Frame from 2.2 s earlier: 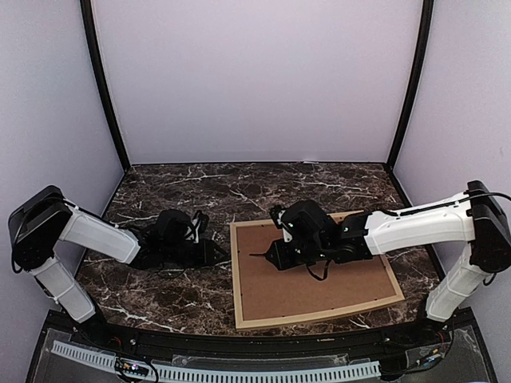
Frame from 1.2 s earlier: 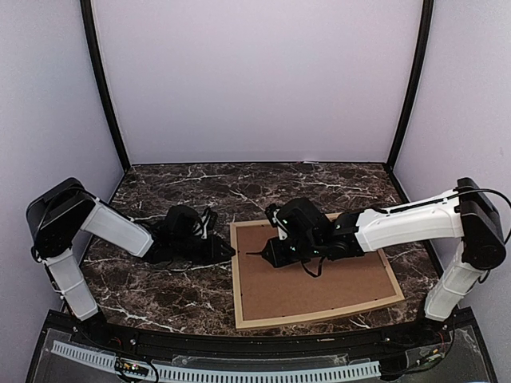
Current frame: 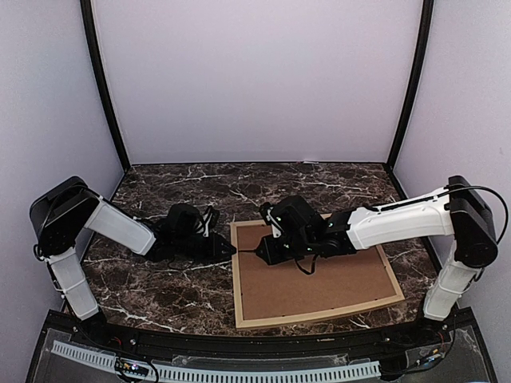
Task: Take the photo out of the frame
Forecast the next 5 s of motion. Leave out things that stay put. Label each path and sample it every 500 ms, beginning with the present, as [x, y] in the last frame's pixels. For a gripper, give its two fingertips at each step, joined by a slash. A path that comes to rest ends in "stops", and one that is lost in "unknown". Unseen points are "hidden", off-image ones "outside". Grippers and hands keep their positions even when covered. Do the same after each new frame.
red-handled screwdriver: [260, 251] [260, 251] [260, 249] [260, 249] [259, 248] [257, 246] [256, 243] [255, 242] [254, 242] [254, 242] [253, 246]
robot's right gripper: [258, 252]/[263, 251] [257, 253]/[262, 251] [255, 252]/[261, 250] [255, 251]/[261, 250] [254, 250]/[259, 249] [252, 248]/[257, 247] [250, 247]/[256, 245] [247, 246]/[253, 244] stops

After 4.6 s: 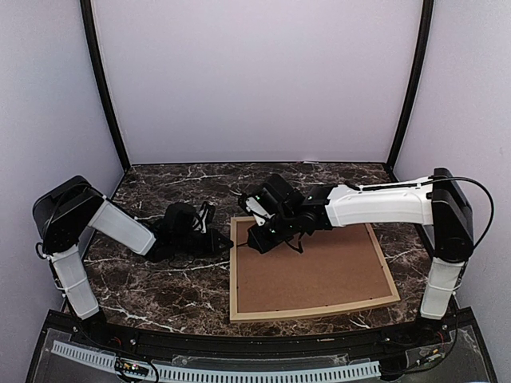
wooden picture frame: [310, 255] [306, 257] [306, 257] [306, 257] [307, 256] [309, 255] [311, 254] [304, 254] [290, 257] [277, 260] [273, 261]
red-handled screwdriver: [254, 242] [252, 248] [270, 248] [289, 247] [300, 248] [299, 250] [299, 253] [298, 254] [296, 253] [294, 252] [299, 251]
robot's left gripper: [231, 246]/[233, 246] [226, 248]/[229, 248] [218, 249]/[221, 249] [216, 223]/[227, 225] [245, 214]/[255, 223] [270, 211]/[278, 220] [277, 218]/[279, 220] [241, 220]/[243, 220] [215, 235]/[217, 235] [199, 244]/[202, 243] [185, 248]/[188, 247]
robot's right gripper: [246, 246]/[252, 243] [247, 250]/[252, 248] [258, 246]/[263, 244] [289, 244]/[294, 242] [300, 247]/[305, 245] [301, 252]/[307, 250] [297, 258]/[302, 256] [293, 252]/[299, 251] [293, 252]/[299, 251] [290, 253]/[296, 252] [293, 249]/[299, 248]

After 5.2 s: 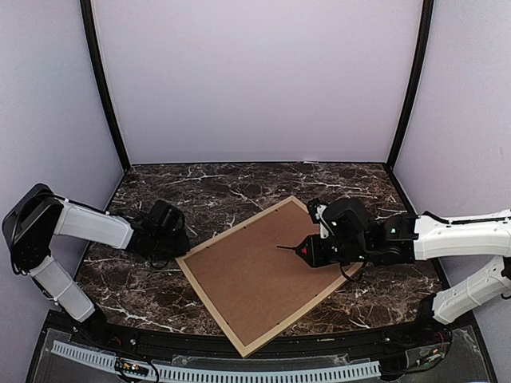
wooden picture frame: [273, 261] [273, 261] [273, 261] [274, 260] [271, 255] [260, 244] [266, 250] [284, 253] [296, 253] [301, 251] [307, 247]
red-handled screwdriver: [301, 250] [307, 251] [312, 251] [313, 255] [313, 256] [311, 255] [309, 256] [310, 255] [314, 254] stops
robot's left gripper: [184, 248]/[187, 247] [186, 232]/[202, 233] [221, 224]/[234, 231] [233, 227]/[239, 231] [231, 224]/[234, 226] [199, 231]/[204, 231] [201, 245]/[205, 244] [223, 252]/[227, 250] [237, 252]/[244, 247] [239, 246]/[255, 248] [255, 231]/[267, 233]
robot's right gripper: [297, 250]/[303, 249] [303, 251]/[309, 250] [309, 251]/[315, 251] [310, 254]/[316, 254] [309, 256]/[315, 256] [307, 256]/[312, 256] [305, 256]/[311, 255] [306, 256]/[311, 255] [311, 255]/[317, 255] stops

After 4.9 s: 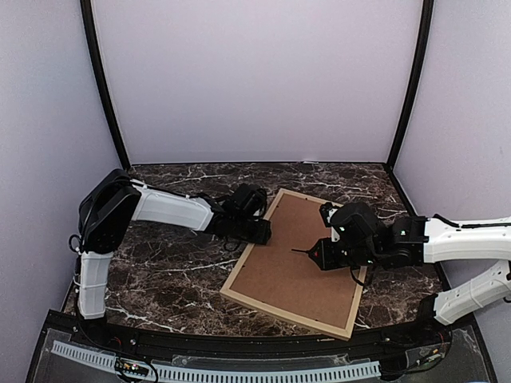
wooden picture frame: [308, 248] [298, 240] [288, 241] [278, 242] [271, 243] stops
red-handled screwdriver: [314, 253] [314, 253] [312, 251] [310, 249] [307, 250] [298, 256] [285, 265] [272, 273] [259, 281] [253, 284] [251, 283]
robot's left gripper: [254, 232]/[268, 234] [243, 226]/[248, 226] [201, 238]/[206, 236] [210, 257]/[221, 249] [200, 252]/[219, 248] [190, 276]/[204, 278] [202, 285]/[213, 286] [209, 287]/[217, 288] [212, 287]/[218, 287] stops
robot's right gripper: [310, 253]/[316, 252] [310, 253]/[316, 253] [303, 254]/[309, 253] [304, 250]/[310, 250] [305, 248]/[311, 247] [294, 255]/[299, 255] [280, 272]/[285, 270] [271, 280]/[276, 278] [249, 286]/[254, 283] stops

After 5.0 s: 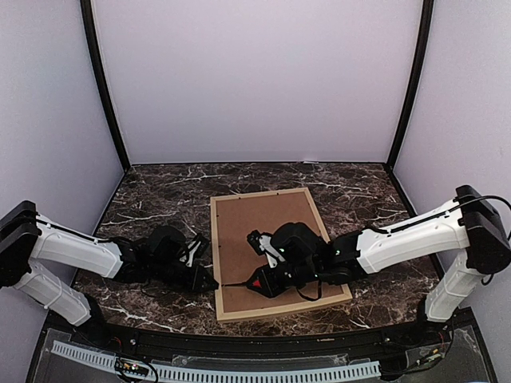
robot's right gripper: [248, 286]/[253, 283] [247, 286]/[252, 283] [246, 285]/[251, 283] [245, 285]/[250, 282] [243, 285]/[248, 282] [241, 285]/[247, 282] [239, 284]/[244, 281] [237, 284]/[243, 281] [249, 274]/[255, 271] [252, 284]/[258, 282] [249, 283]/[255, 280]

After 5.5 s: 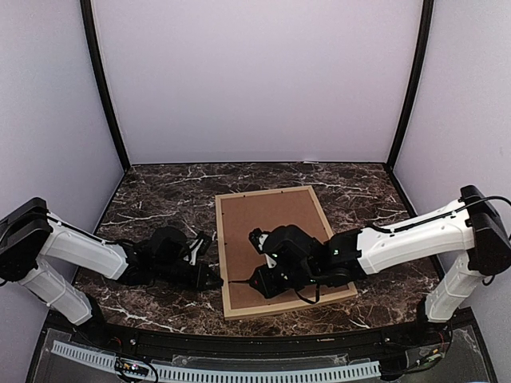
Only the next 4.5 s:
robot's right gripper: [251, 282]/[257, 280] [250, 281]/[256, 279] [252, 281]/[258, 279] [250, 283]/[256, 281] [250, 284]/[256, 282] [249, 286]/[255, 284] [248, 287]/[254, 286] stops

